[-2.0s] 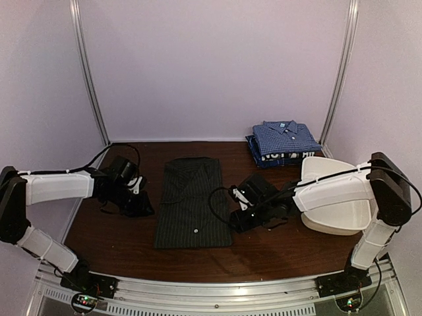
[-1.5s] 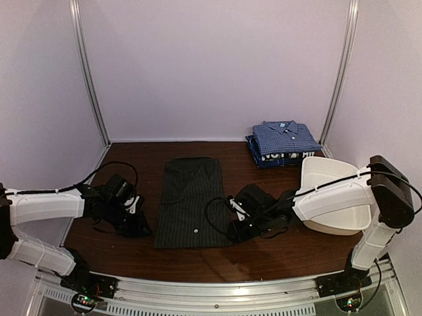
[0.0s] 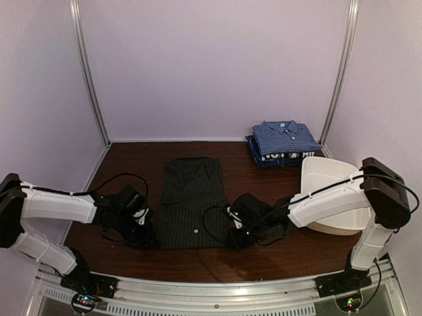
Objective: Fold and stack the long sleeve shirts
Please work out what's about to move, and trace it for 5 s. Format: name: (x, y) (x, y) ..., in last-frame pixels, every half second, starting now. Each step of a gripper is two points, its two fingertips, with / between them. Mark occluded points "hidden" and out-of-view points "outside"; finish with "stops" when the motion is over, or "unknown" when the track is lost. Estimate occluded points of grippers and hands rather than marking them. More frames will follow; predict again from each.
dark pinstriped shirt: (193, 205) (193, 205) (193, 206) (194, 206) (195, 207) (196, 205) (194, 182) (199, 179) (203, 216) stops
left gripper: (157, 248)/(160, 244) (157, 249)/(160, 245) (157, 249)/(159, 246) (157, 249)/(158, 247) (158, 249)/(159, 247) (158, 232)/(159, 230) (163, 169)/(165, 167) (175, 168)/(177, 166) (170, 206)/(171, 204) (169, 202)/(170, 200) (176, 201)/(177, 199)
right gripper: (230, 248)/(226, 243) (230, 248)/(226, 243) (229, 248)/(227, 245) (231, 248)/(228, 245) (234, 249)/(232, 247) (235, 236)/(233, 233) (221, 167)/(219, 164) (223, 165)/(221, 163) (221, 194)/(219, 192) (224, 193)/(223, 190) (233, 198)/(231, 194)

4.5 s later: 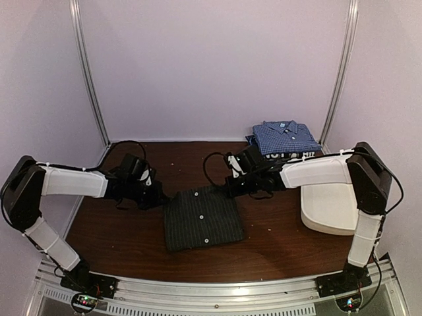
left gripper: (169, 201)/(170, 199) (177, 201)/(178, 199) (177, 197)/(179, 193) (173, 192)/(176, 188) (174, 192)/(176, 188) (175, 192)/(177, 189) (178, 194)/(180, 190) (181, 196)/(183, 192) (181, 195)/(183, 191) (181, 193)/(183, 189) (173, 188)/(175, 185)
right gripper: (225, 192)/(223, 190) (234, 198)/(232, 195) (242, 198)/(239, 194) (237, 199)/(234, 195) (236, 204)/(233, 200) (236, 209)/(233, 204) (235, 210)/(232, 206) (235, 211)/(232, 207) (228, 205)/(225, 201) (219, 196)/(215, 192) (220, 192)/(216, 188)

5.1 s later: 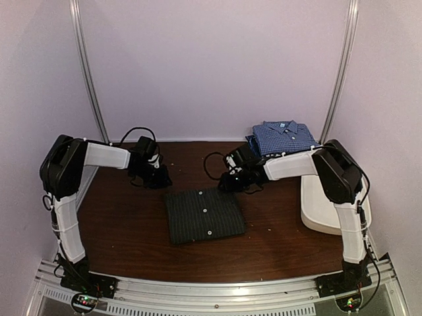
dark pinstriped shirt: (205, 215) (205, 215) (205, 215) (205, 215) (204, 215) (196, 214) (181, 208) (169, 201) (177, 201) (184, 201) (190, 204)
left gripper: (169, 187)/(172, 184) (158, 193)/(161, 189) (165, 211)/(168, 207) (172, 226)/(174, 221) (172, 226)/(174, 223) (164, 220)/(165, 217) (153, 202)/(154, 199) (150, 182)/(151, 179) (173, 188)/(175, 186) (197, 195)/(198, 192) (199, 190)/(202, 187)
right gripper: (221, 191)/(218, 187) (232, 186)/(228, 180) (236, 205)/(231, 199) (239, 221)/(234, 215) (239, 219)/(235, 214) (230, 212)/(227, 208) (211, 209)/(209, 206) (195, 211)/(193, 207) (206, 196)/(203, 192) (217, 182)/(213, 176) (227, 185)/(223, 179)

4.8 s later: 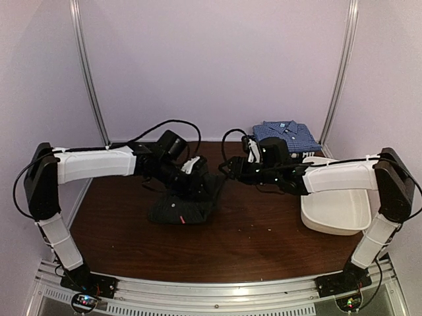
dark pinstriped shirt: (188, 201) (193, 207) (194, 208) (192, 208) (194, 212) stops
left gripper: (210, 198)/(211, 196) (187, 181)/(192, 177) (177, 189)/(181, 185) (172, 203)/(174, 199) (168, 214)/(171, 211) (164, 205)/(167, 201) (173, 199)/(176, 196) (166, 197)/(169, 194) (171, 180)/(174, 176) (216, 200)/(219, 197) (227, 218)/(231, 215)
right gripper: (223, 174)/(219, 168) (231, 198)/(227, 192) (227, 207)/(223, 201) (220, 209)/(216, 205) (223, 204)/(220, 201) (222, 194)/(218, 189) (217, 196)/(214, 191) (217, 197)/(213, 193) (228, 187)/(224, 181) (249, 180)/(245, 172) (256, 180)/(252, 172)

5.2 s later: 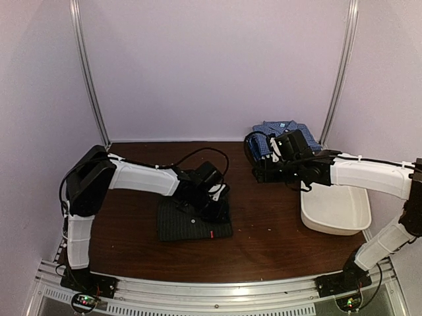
dark pinstriped shirt: (194, 214) (156, 204) (154, 205) (158, 211) (159, 211) (145, 208) stops
stack of folded blue shirts: (283, 144) (283, 144) (283, 144) (283, 144) (283, 144) (283, 144) (283, 144) (282, 144) (274, 149) (251, 161) (235, 169)
left gripper: (225, 223)/(229, 220) (179, 220)/(182, 217) (178, 226)/(182, 223) (183, 233)/(187, 229) (202, 217)/(206, 214) (185, 200)/(189, 197) (185, 189)/(189, 186) (178, 185)/(182, 181) (159, 187)/(163, 183) (142, 191)/(146, 187) (121, 198)/(126, 194)
right gripper: (257, 182)/(253, 173) (255, 182)/(251, 173) (253, 183)/(249, 174) (253, 184)/(249, 176) (253, 183)/(249, 174) (257, 176)/(253, 168) (252, 171)/(250, 165) (250, 171)/(248, 166) (243, 174)/(241, 170) (220, 187)/(218, 182) (201, 196)/(197, 190)

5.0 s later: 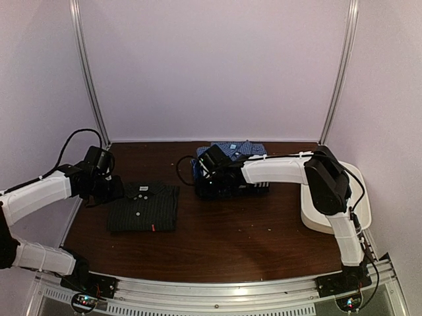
dark pinstriped shirt: (143, 207) (143, 207) (144, 208) (147, 209) (152, 211) (152, 211) (153, 212) (152, 204) (158, 177) (199, 152) (233, 150)
left gripper: (119, 199)/(125, 194) (105, 206)/(114, 199) (114, 213)/(122, 207) (123, 215)/(128, 211) (123, 221)/(128, 216) (124, 218)/(128, 214) (127, 217)/(129, 214) (127, 200)/(129, 197) (134, 173)/(136, 170) (176, 146)/(178, 143) (210, 143)/(212, 140)
right gripper: (199, 196)/(196, 190) (178, 200)/(174, 194) (175, 207)/(171, 200) (170, 207)/(167, 201) (178, 201)/(174, 195) (176, 203)/(173, 197) (173, 204)/(171, 201) (170, 198)/(168, 195) (177, 167)/(175, 163) (223, 146)/(221, 143) (257, 145)/(255, 142)

